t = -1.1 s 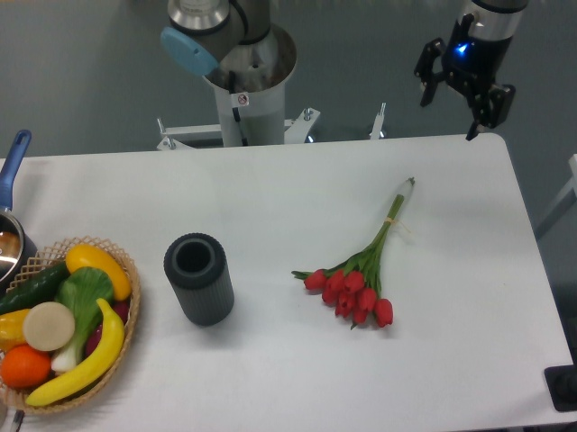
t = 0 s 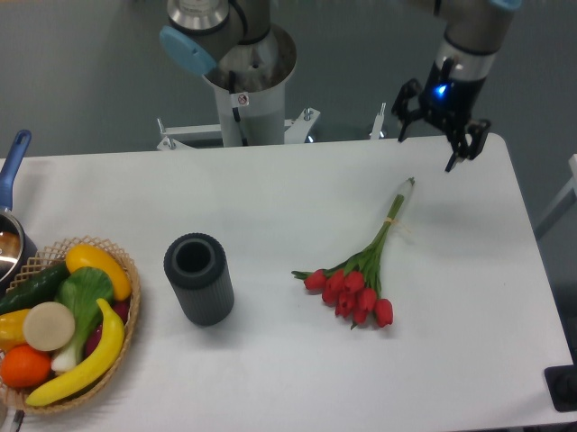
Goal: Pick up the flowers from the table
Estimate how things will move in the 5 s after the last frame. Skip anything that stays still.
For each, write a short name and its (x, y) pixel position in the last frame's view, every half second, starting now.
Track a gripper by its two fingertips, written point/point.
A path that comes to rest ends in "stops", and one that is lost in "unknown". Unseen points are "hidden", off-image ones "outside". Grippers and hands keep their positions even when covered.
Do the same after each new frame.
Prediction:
bouquet of red tulips: (362, 268) (362, 268) (362, 268) (362, 268) (362, 268) (362, 268) (359, 265) (359, 262) (359, 259) (366, 248) (376, 232)
gripper: (447, 165)/(404, 139) (416, 209)/(374, 182) (400, 233)/(360, 207) (395, 244)/(356, 218) (393, 248)/(355, 223) (390, 251)/(354, 227) (380, 247)/(361, 235) (375, 244)/(365, 238) (376, 240)/(369, 236) (384, 233)/(375, 228) (388, 220)/(377, 216)

